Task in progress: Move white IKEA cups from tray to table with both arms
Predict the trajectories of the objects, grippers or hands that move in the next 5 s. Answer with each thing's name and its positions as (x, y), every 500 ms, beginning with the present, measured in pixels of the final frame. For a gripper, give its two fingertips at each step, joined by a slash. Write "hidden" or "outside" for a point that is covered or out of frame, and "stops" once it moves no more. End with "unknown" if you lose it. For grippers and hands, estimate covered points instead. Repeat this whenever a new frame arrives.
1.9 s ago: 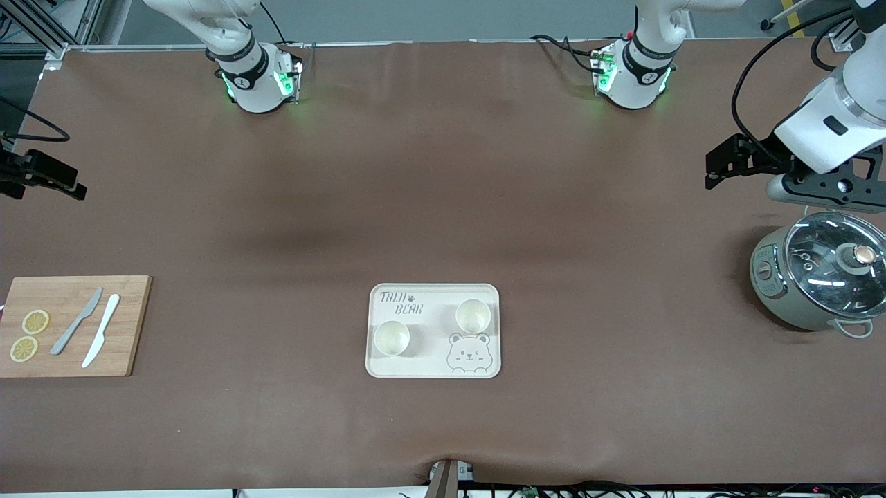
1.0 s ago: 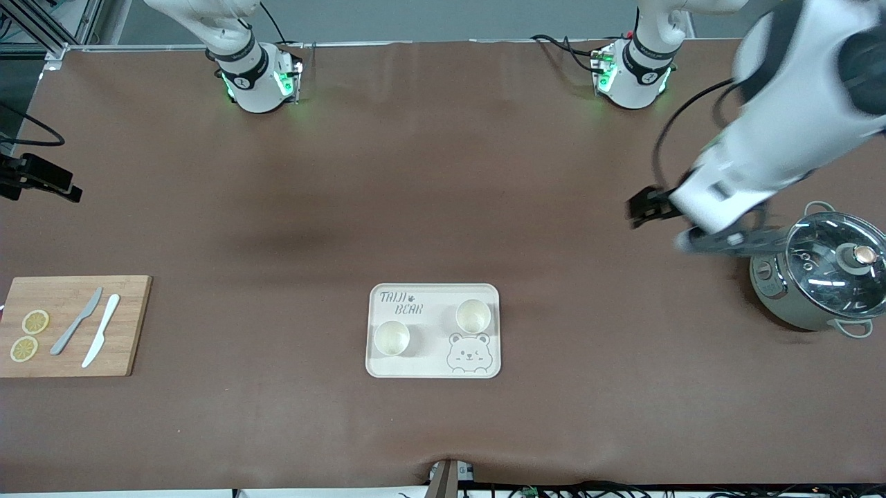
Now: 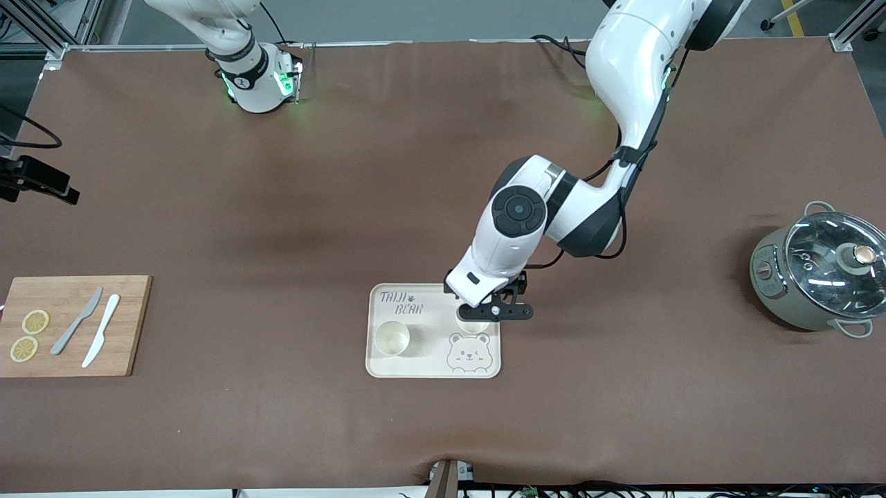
white cup: (473, 315) (473, 315) (473, 315) (473, 315) (473, 315) (486, 315) (527, 315) (598, 309) (674, 292) (671, 279) (657, 279)
robot's left gripper: (458, 294)/(500, 295) (469, 308)/(509, 307) (473, 310)/(512, 309) (476, 315)/(515, 314) (476, 317)/(509, 315) (486, 317)/(491, 317) (505, 318)/(506, 318) (622, 314)/(623, 314) (702, 294)/(704, 294) (682, 285)/(684, 285) (667, 284)/(668, 285)
robot's right gripper: (19, 197)/(75, 199) (22, 196)/(78, 199) (27, 198)/(82, 200) (28, 198)/(83, 200) (28, 198)/(83, 200) (28, 198)/(83, 200) (29, 197)/(84, 199) (38, 190)/(92, 192) (5, 203)/(63, 206) (10, 205)/(70, 204) (47, 221)/(103, 218)

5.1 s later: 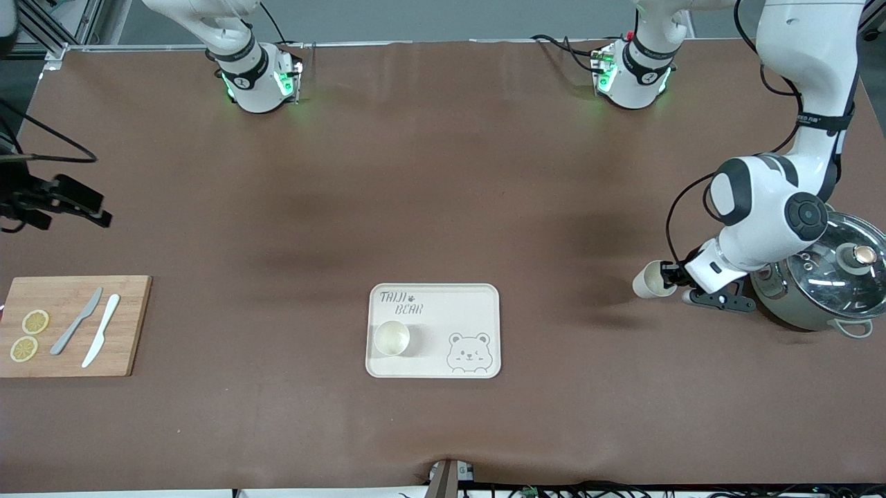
robot's left gripper: (667, 285)/(668, 286) (664, 292)/(666, 292) (663, 296)/(665, 296) (660, 296)/(670, 298) (655, 288)/(691, 295) (682, 280)/(723, 284) (675, 269)/(726, 272) (686, 224)/(743, 229) (709, 199)/(770, 208) stops
robot's right gripper: (54, 225)/(110, 223) (196, 263)/(243, 273) (285, 304)/(328, 317) (319, 326)/(360, 339) (344, 326)/(383, 336) (346, 333)/(384, 341) (353, 333)/(390, 341) (359, 335)/(395, 343) (363, 336)/(394, 343) (376, 340)/(382, 342) (377, 344)/(378, 344)

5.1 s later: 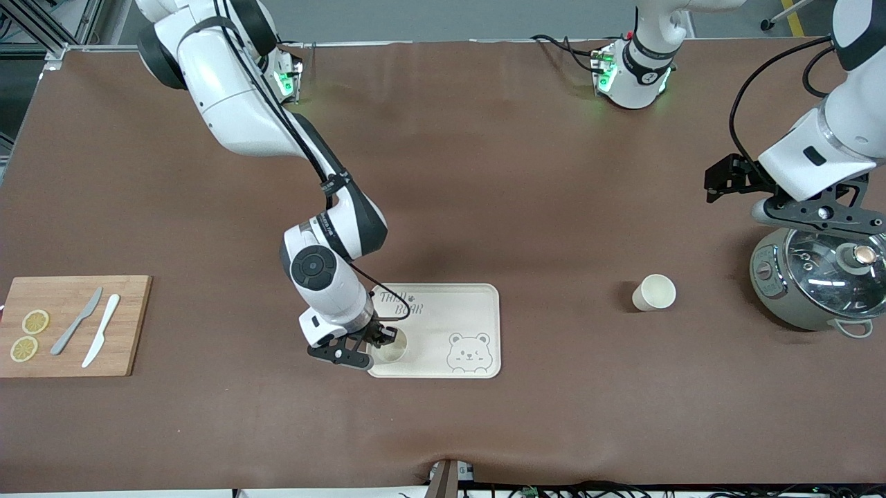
white cup: (389, 343) (382, 336) (332, 315) (226, 292) (180, 291) (204, 300) (221, 307) (232, 311) (237, 312) stops
robot's right gripper: (377, 344)/(378, 344) (378, 342)/(379, 342) (329, 309)/(330, 309) (184, 288)/(185, 288) (158, 296)/(160, 296) (186, 306)/(188, 306) (205, 311)/(206, 311) (216, 315)/(217, 315) (220, 317)/(222, 317) (224, 319)/(226, 319) (199, 316)/(229, 311)

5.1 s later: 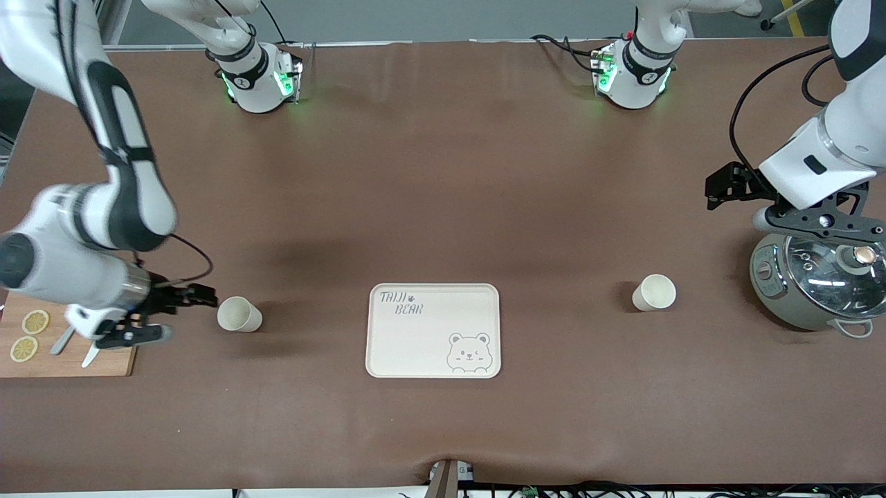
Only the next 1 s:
robot's right gripper: (176, 309)/(214, 303) (57, 237)/(108, 230) (21, 186)/(75, 187)

